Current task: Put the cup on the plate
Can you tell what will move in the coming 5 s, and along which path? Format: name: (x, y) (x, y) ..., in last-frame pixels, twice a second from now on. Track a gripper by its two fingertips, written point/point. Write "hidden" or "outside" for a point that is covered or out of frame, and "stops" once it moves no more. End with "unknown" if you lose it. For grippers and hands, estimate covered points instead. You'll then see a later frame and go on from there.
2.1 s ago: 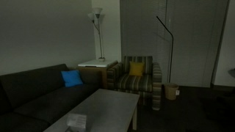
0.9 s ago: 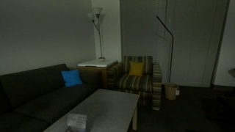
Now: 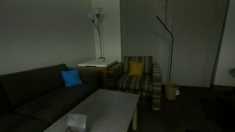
black robot gripper: outside (19, 63)/(15, 62) (20, 71)/(16, 71) (20, 77)/(15, 76) (17, 85)/(12, 84) (25, 106)/(8, 104) (32, 107)/(9, 104) (46, 120)/(25, 116) (51, 128)/(31, 124) (52, 131)/(32, 128) outside

